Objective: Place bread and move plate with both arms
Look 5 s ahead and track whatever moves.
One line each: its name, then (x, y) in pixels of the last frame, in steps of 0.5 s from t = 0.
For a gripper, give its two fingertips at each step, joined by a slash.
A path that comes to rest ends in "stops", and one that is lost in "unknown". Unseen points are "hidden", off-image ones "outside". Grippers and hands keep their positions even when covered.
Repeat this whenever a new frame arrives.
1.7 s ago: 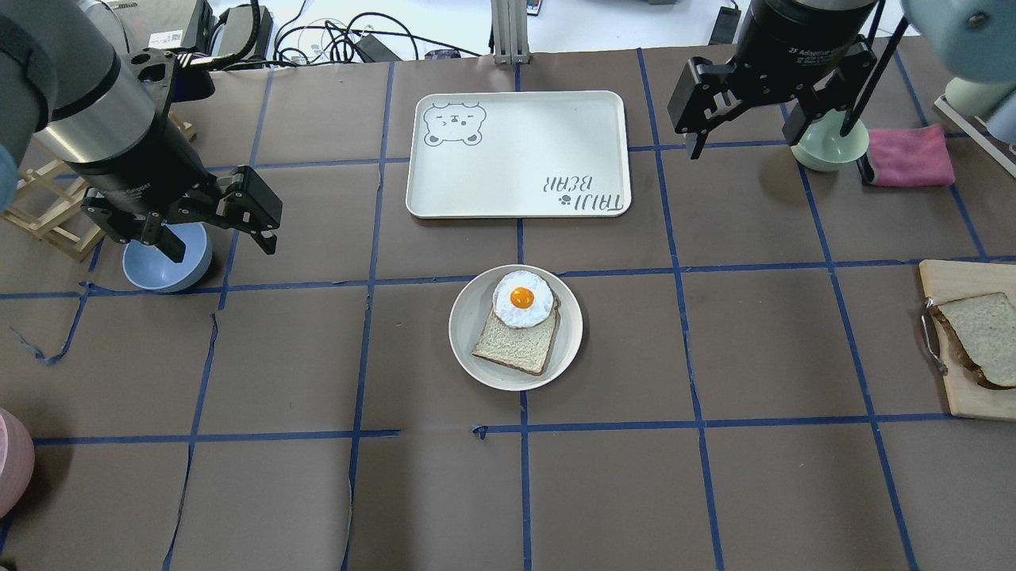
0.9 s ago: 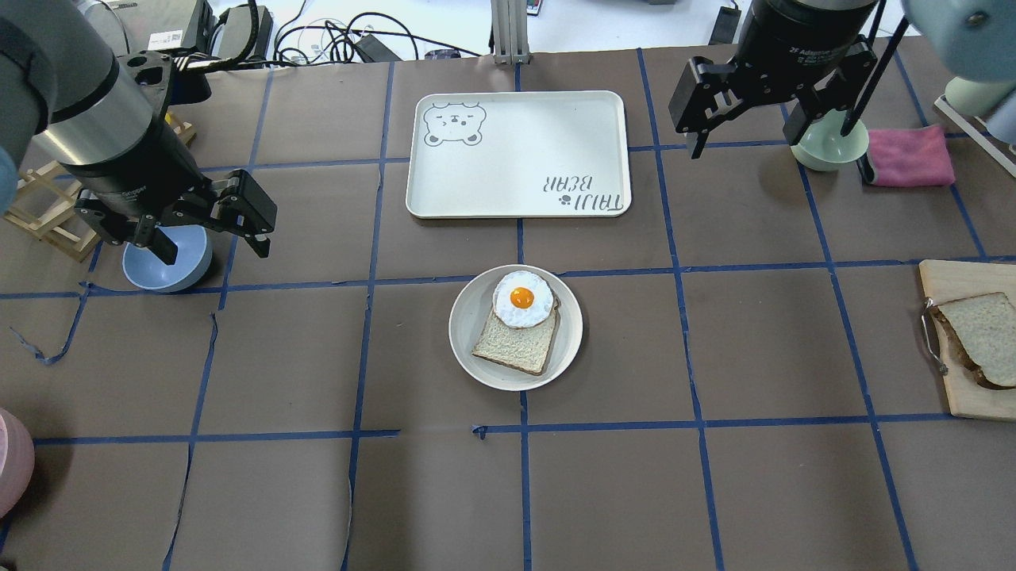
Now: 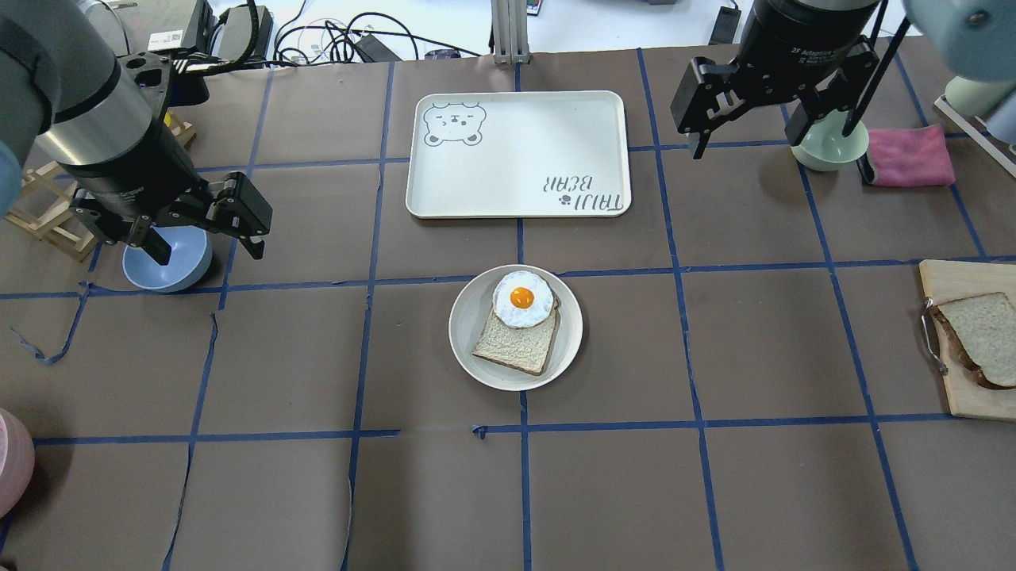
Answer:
robot's right gripper: (696, 152)/(786, 140) (695, 152)/(785, 140) (695, 152)/(784, 140) (699, 155)/(789, 143) (785, 186)/(875, 174) (892, 246)/(966, 235) (930, 323)/(991, 311) (933, 349)/(977, 335) (948, 349)/(974, 341) (961, 351)/(970, 348) (971, 351)/(972, 351)

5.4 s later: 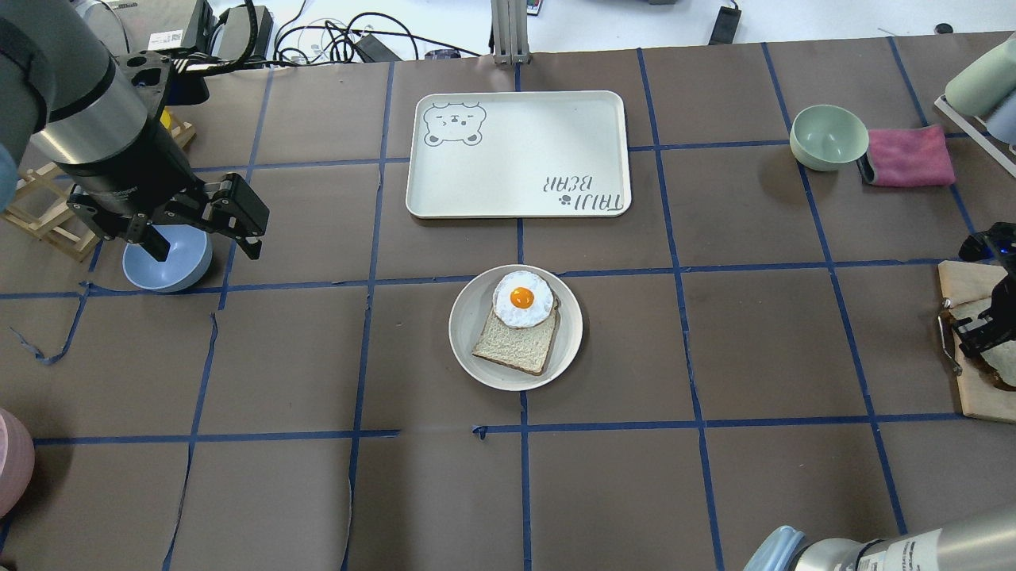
bread slice with dark crust: (999, 339) (999, 339) (999, 339) (999, 339) (999, 333) (1001, 313) (1003, 292) hidden (740, 240) (562, 286) (516, 311)
robot's right gripper: (969, 350)/(970, 350) (965, 347)/(978, 344) (968, 344)/(978, 342) (971, 344)/(976, 343) (978, 343)/(982, 342) (981, 327)/(986, 326) (983, 291)/(988, 290) (909, 236)/(914, 234) (693, 232)/(697, 231) (530, 272)/(534, 272) (487, 298)/(491, 299)

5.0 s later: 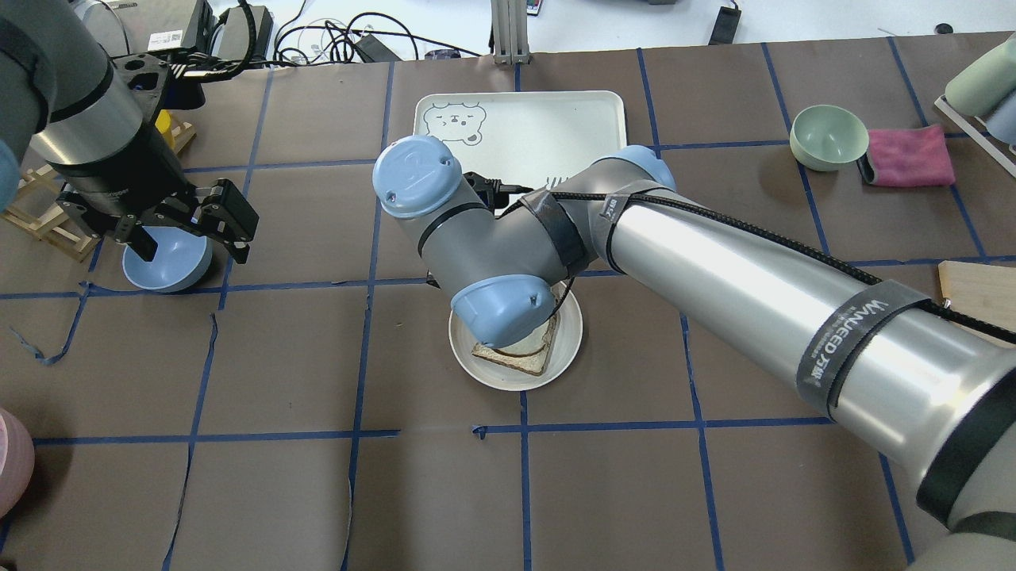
bread slice with dark crust: (516, 311) (510, 320) (510, 320) (510, 320) (510, 320) (510, 320) (509, 320) (509, 317) (508, 309) (504, 280) (495, 229)
round white plate: (516, 327) (516, 327) (516, 327) (516, 327) (516, 327) (516, 327) (516, 326) (516, 324) (515, 315) (510, 287) (501, 237)
square bread slice: (518, 336) (518, 336) (518, 336) (518, 336) (518, 336) (518, 336) (518, 335) (518, 332) (517, 323) (514, 293) (506, 243)
robot's left gripper: (158, 255)/(242, 256) (159, 254)/(243, 255) (167, 248)/(249, 248) (213, 234)/(287, 230) (319, 260)/(381, 253) (382, 290)/(428, 286) (420, 310)/(460, 307) (435, 322)/(468, 321) (454, 317)/(458, 317) (446, 291)/(449, 290) (440, 258)/(443, 257)
robot's right gripper: (487, 298)/(491, 299) (471, 293)/(488, 296) (497, 208)/(563, 208) (603, 160)/(678, 147) (691, 140)/(770, 116) (728, 135)/(811, 117) (724, 142)/(813, 132) (701, 154)/(792, 148) (705, 160)/(795, 152) stops

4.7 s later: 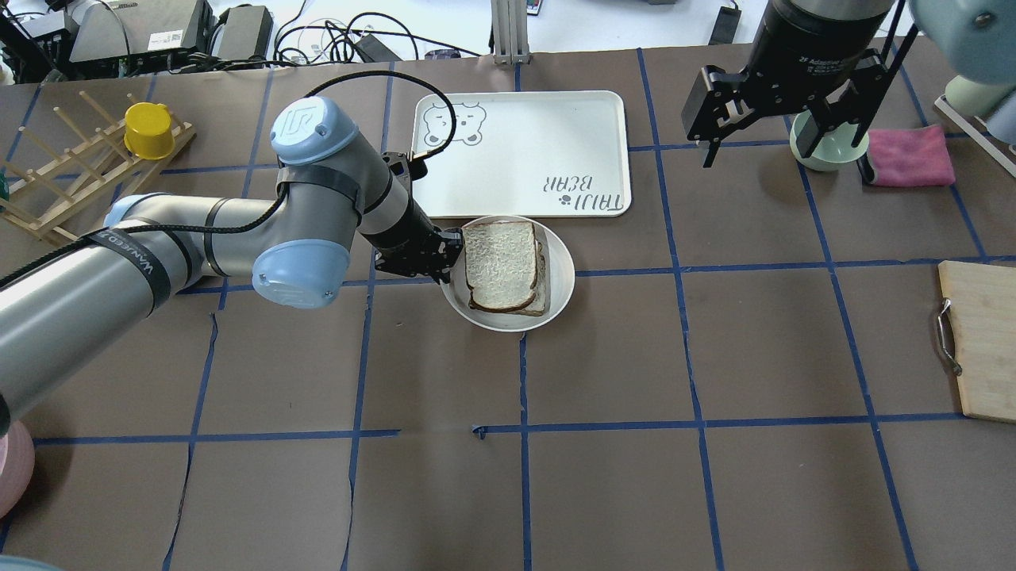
bread slice with dark crust: (500, 265) (490, 202) (502, 160) (519, 140) (529, 149) stops
round white plate: (506, 273) (497, 210) (504, 168) (518, 145) (531, 153) (538, 159) stops
square bread slice: (511, 279) (501, 217) (508, 174) (521, 150) (532, 158) (541, 162) stops
robot's left gripper: (443, 280)/(446, 279) (433, 223)/(436, 223) (439, 168)/(441, 167) (460, 149)/(462, 148) (474, 154)/(476, 153) (463, 151)/(488, 144) (399, 136)/(448, 124) (318, 131)/(380, 121) (272, 172)/(345, 165) (237, 202)/(316, 196) (223, 215)/(305, 209)

